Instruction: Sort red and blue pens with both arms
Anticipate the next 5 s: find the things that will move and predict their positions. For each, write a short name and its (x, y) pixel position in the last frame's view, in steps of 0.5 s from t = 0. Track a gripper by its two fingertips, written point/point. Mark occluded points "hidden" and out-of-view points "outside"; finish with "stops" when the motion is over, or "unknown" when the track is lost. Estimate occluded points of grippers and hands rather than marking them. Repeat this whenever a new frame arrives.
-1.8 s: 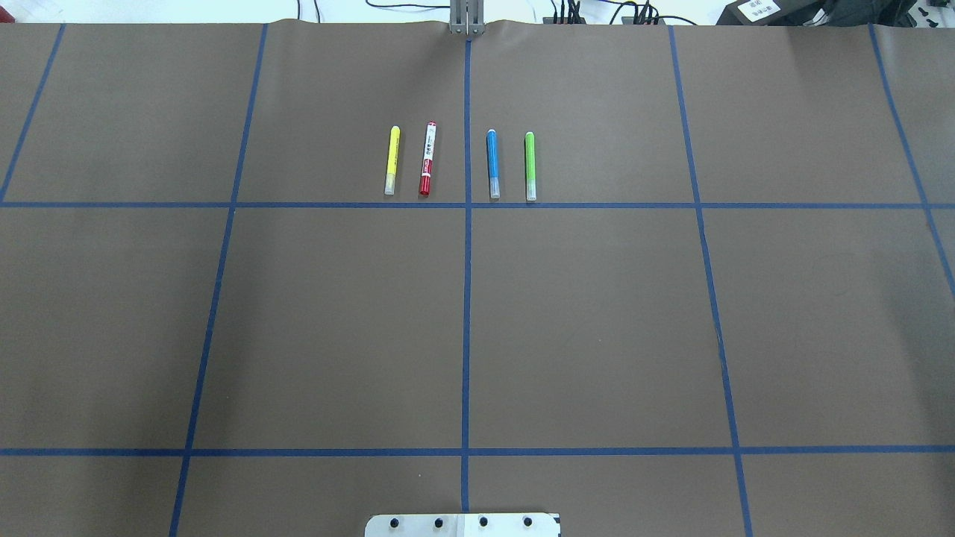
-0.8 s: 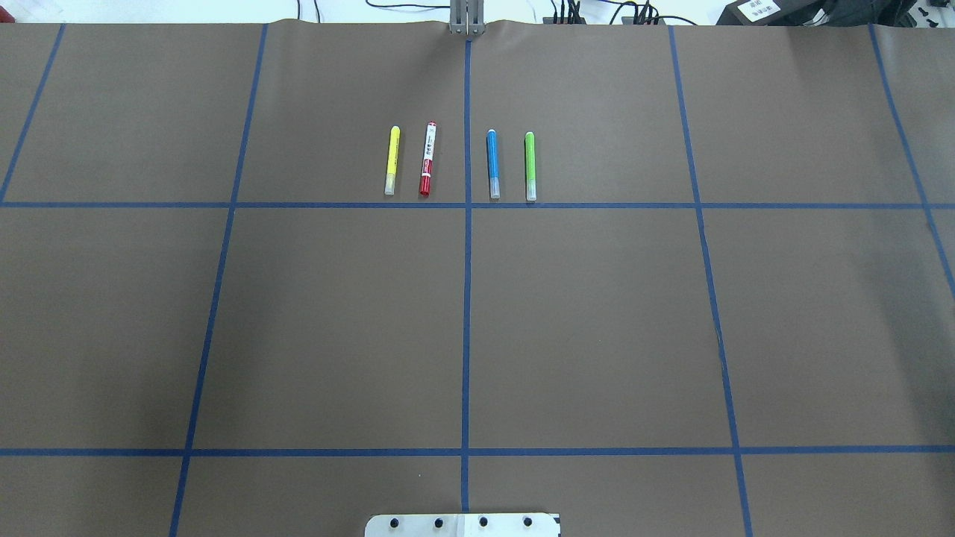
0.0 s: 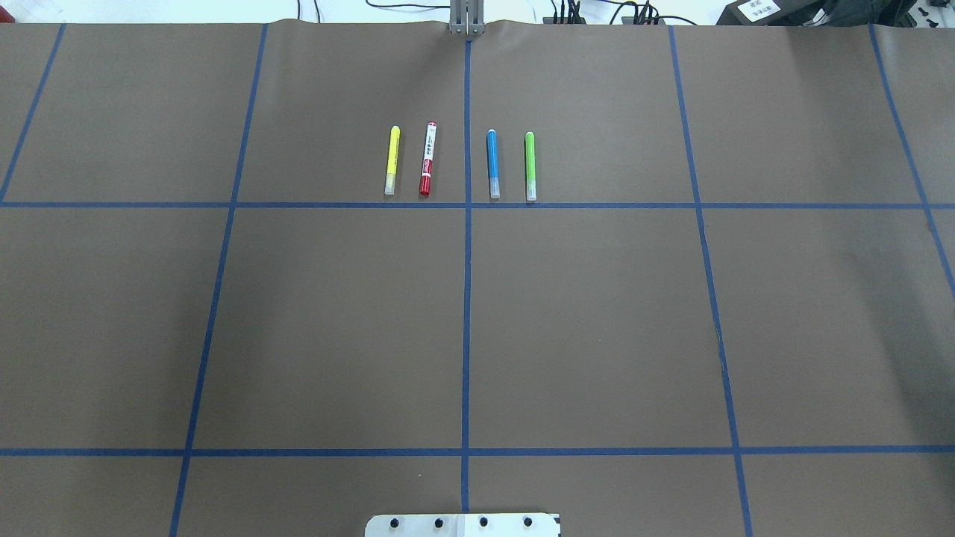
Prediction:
left gripper: outside (7, 95)/(0, 95) (147, 105)/(125, 101) (281, 121)/(249, 113) (372, 135)/(339, 127) (426, 154)/(392, 149) (450, 179)/(416, 176) (443, 189)/(413, 186) (440, 190)/(413, 187) stops

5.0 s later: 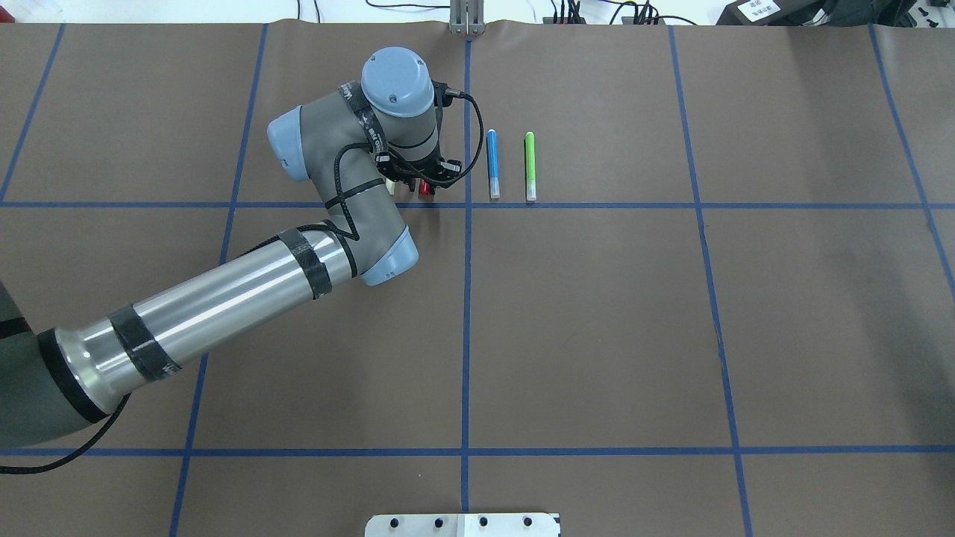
red and white marker: (428, 158) (427, 158) (432, 150) (404, 145) (337, 149) (269, 152) (80, 167) hidden hidden hidden hidden
left gripper: (434, 191)/(412, 189) (431, 192)/(415, 189) (433, 186)/(421, 183) (402, 182)/(391, 178) (329, 184)/(319, 180) (256, 187)/(248, 181) (53, 215)/(44, 210) outside outside outside outside

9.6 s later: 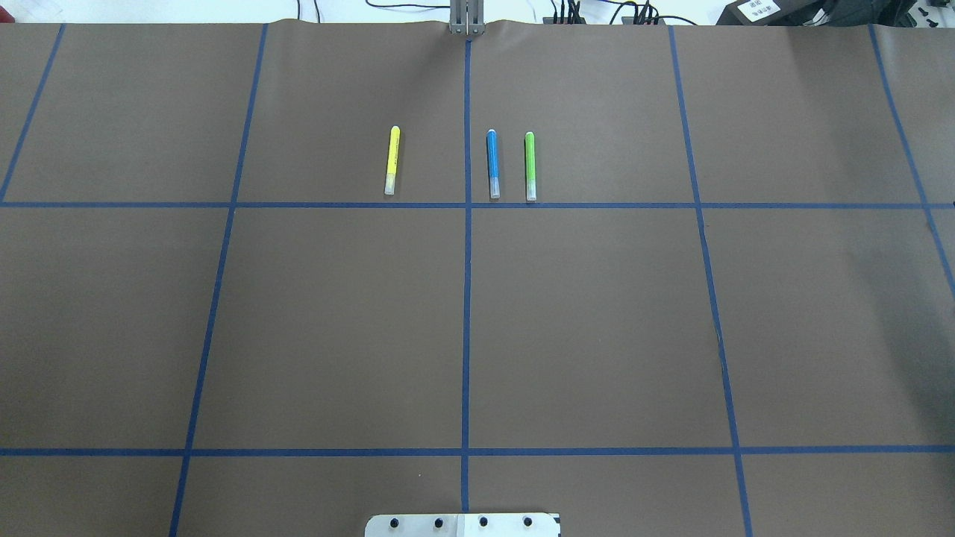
right gripper: outside (953, 204)/(954, 206) (953, 204)/(954, 206) (947, 202)/(954, 204) (940, 200)/(954, 202) (819, 171)/(843, 167) (642, 155)/(671, 147) (465, 149)/(498, 149) (435, 152)/(467, 153) (457, 166)/(490, 167) (475, 178)/(507, 178)

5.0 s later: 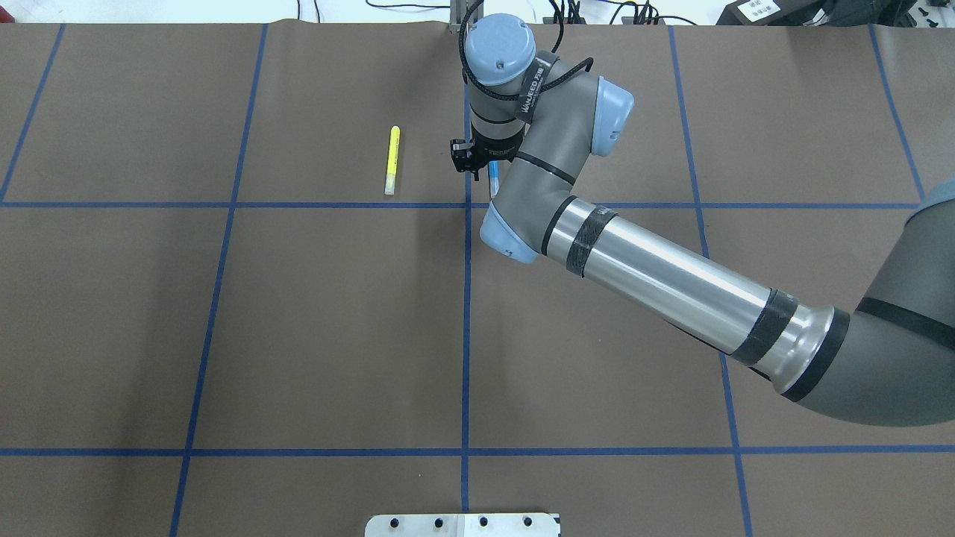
blue pen: (492, 164) (492, 164) (492, 164) (492, 164) (492, 162) (499, 148) (540, 144) (622, 154) (753, 177) (894, 204) hidden
right gripper: (476, 179)/(507, 179) (483, 186)/(509, 186) (483, 195)/(504, 195) (486, 197)/(500, 197) (486, 194)/(500, 194) (494, 183)/(507, 183) (542, 186)/(556, 185) (631, 199)/(644, 194) (772, 222)/(783, 214) (921, 246)/(931, 237) outside

